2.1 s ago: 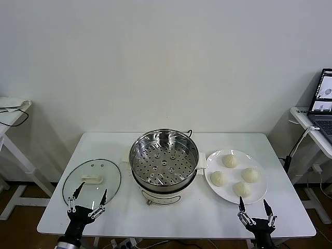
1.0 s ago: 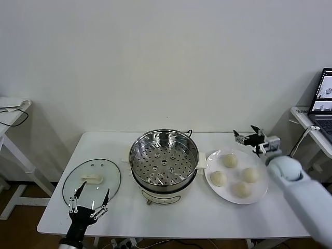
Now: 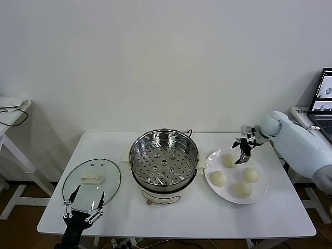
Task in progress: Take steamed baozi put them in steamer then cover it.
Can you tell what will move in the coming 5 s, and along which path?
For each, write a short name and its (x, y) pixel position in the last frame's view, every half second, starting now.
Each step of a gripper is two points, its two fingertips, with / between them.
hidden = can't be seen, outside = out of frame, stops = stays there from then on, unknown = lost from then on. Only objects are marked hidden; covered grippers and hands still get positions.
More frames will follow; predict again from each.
white baozi: (230, 161) (230, 161) (229, 157) (216, 137) (189, 128) (170, 140) (163, 147) stops
robot's right gripper: (235, 149)/(238, 164) (233, 153)/(236, 167) (231, 151)/(234, 163) (212, 121)/(222, 133) (176, 125)/(192, 130) (163, 142)/(179, 144) (158, 144)/(175, 147) (177, 125)/(193, 136) (221, 142)/(231, 158) (225, 163)/(230, 180) (220, 170)/(224, 187)

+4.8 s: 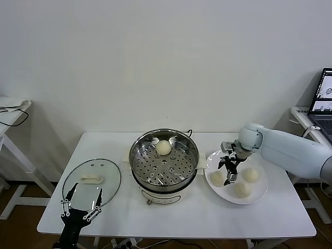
white baozi: (218, 178) (218, 178) (218, 158) (194, 144) (162, 149) (147, 160) (145, 163) stops
white baozi: (242, 189) (242, 189) (242, 189) (242, 189) (242, 189) (242, 189) (242, 189) (242, 189) (242, 189) (242, 188) (240, 179)
robot's right gripper: (221, 168)/(226, 185) (219, 172)/(222, 185) (221, 155)/(225, 167) (192, 132)/(199, 145) (157, 145)/(163, 158) (147, 154)/(151, 167) (148, 148)/(153, 166) (196, 136)/(205, 153) (239, 159)/(248, 177) (241, 176)/(249, 194) (242, 181)/(249, 197)

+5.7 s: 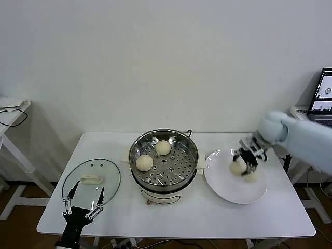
white baozi: (238, 168) (197, 141) (175, 160) (169, 173) (166, 176) stops
white baozi: (251, 175) (251, 175) (251, 175) (251, 175) (251, 175) (251, 175) (251, 175) (251, 175) (250, 175) (247, 167) (231, 148)
robot's right gripper: (234, 157)/(243, 171) (190, 136)/(206, 145) (168, 159)/(186, 161) (162, 173)/(180, 172) (158, 176)/(178, 174) (170, 150)/(190, 155) (227, 135)/(238, 152) (250, 157)/(256, 174) (251, 166)/(255, 182) (253, 166)/(257, 179) (230, 137)/(236, 150)

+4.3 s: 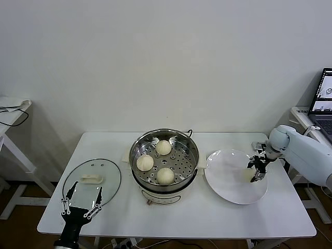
white baozi: (250, 175) (241, 154) (207, 141) (186, 146) (181, 157) (182, 160) stops
robot's left gripper: (76, 182)/(101, 188) (78, 179)/(103, 185) (79, 176)/(105, 182) (79, 176)/(104, 182) (77, 177)/(103, 183) (76, 177)/(102, 183) (76, 175)/(101, 181) (76, 168)/(101, 175) (73, 165)/(96, 173) (80, 171)/(90, 183) (86, 170)/(91, 181)
robot's right gripper: (251, 168)/(255, 181) (244, 150)/(249, 163) (206, 132)/(213, 145) (185, 140)/(192, 153) (181, 150)/(188, 163) (181, 151)/(189, 167) (176, 141)/(184, 158) (177, 97)/(171, 116) (232, 102)/(213, 110) (255, 138)/(235, 139) (260, 155)/(240, 154)

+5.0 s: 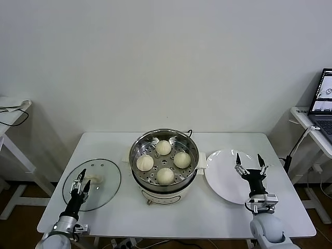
glass lid with white handle: (92, 185) (92, 184) (92, 183) (91, 182) (83, 175) (85, 152) (127, 142) (162, 149) (166, 153) (164, 155) (163, 156)
robot's left gripper: (86, 170)/(91, 181) (88, 165)/(92, 176) (90, 163)/(93, 174) (92, 166)/(93, 171) (87, 164)/(88, 166) (72, 136)/(73, 138) (119, 120)/(120, 122) (163, 128)/(164, 131) (167, 132)/(167, 134) (165, 135)/(165, 137) (164, 136)/(164, 138)
robot's right gripper: (260, 155)/(240, 154) (260, 160)/(240, 159) (259, 162)/(239, 161) (259, 161)/(239, 160) (256, 162)/(236, 160) (255, 163)/(234, 161) (254, 165)/(234, 163) (255, 167)/(235, 164) (252, 168)/(232, 165) stops

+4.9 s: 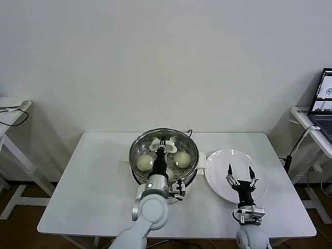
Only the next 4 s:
robot's left gripper: (164, 136)/(164, 138) (164, 138)/(164, 140) (164, 138)/(164, 140) (161, 134)/(162, 144) (151, 133)/(155, 149) (104, 124)/(121, 139) (76, 135)/(99, 142) (73, 144)/(96, 148) unknown

